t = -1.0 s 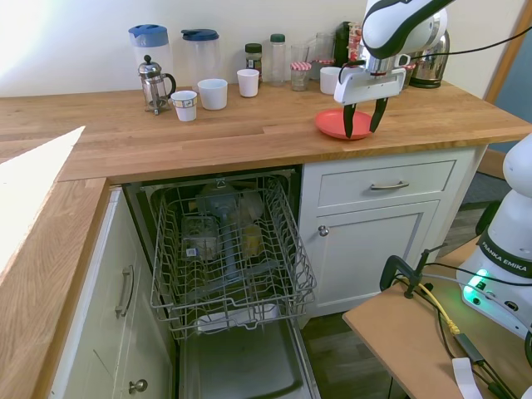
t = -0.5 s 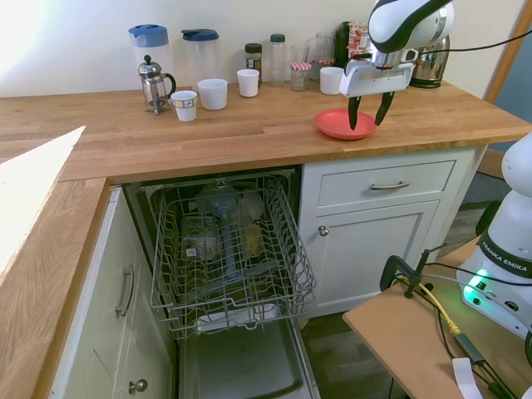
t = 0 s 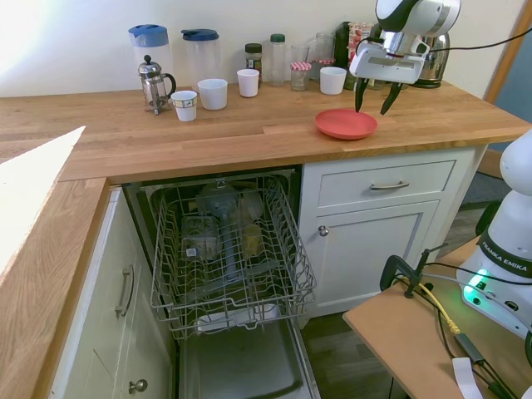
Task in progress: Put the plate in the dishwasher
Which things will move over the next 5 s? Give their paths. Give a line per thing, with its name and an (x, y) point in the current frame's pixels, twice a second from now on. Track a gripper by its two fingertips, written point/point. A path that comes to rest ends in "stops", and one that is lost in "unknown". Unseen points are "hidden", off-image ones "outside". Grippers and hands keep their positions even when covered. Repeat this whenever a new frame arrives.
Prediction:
red plate: (346, 124) (345, 124) (345, 124) (342, 123) (339, 122) (334, 119) (293, 106) (238, 131) (210, 191) (200, 209) hidden
robot gripper: (357, 112)/(382, 115) (357, 117)/(379, 119) (357, 122)/(376, 124) (358, 121)/(373, 123) (360, 120)/(369, 120) (360, 117)/(363, 116) (321, 97)/(324, 95) (266, 107)/(269, 104) (225, 163)/(229, 160) (211, 194)/(214, 190) (212, 213)/(215, 210)

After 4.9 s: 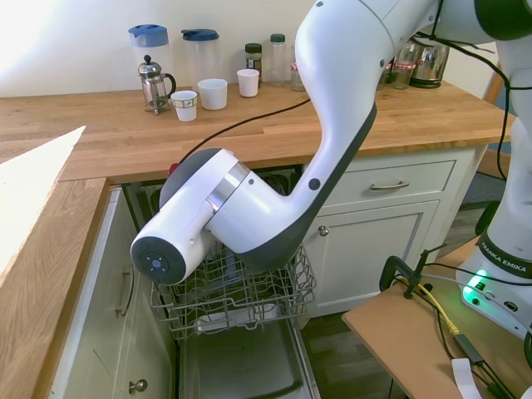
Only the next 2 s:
robot gripper: (211, 208)/(214, 204) (214, 227)/(217, 223) (213, 235)/(215, 232) (217, 239)/(220, 234) (222, 242)/(224, 235)

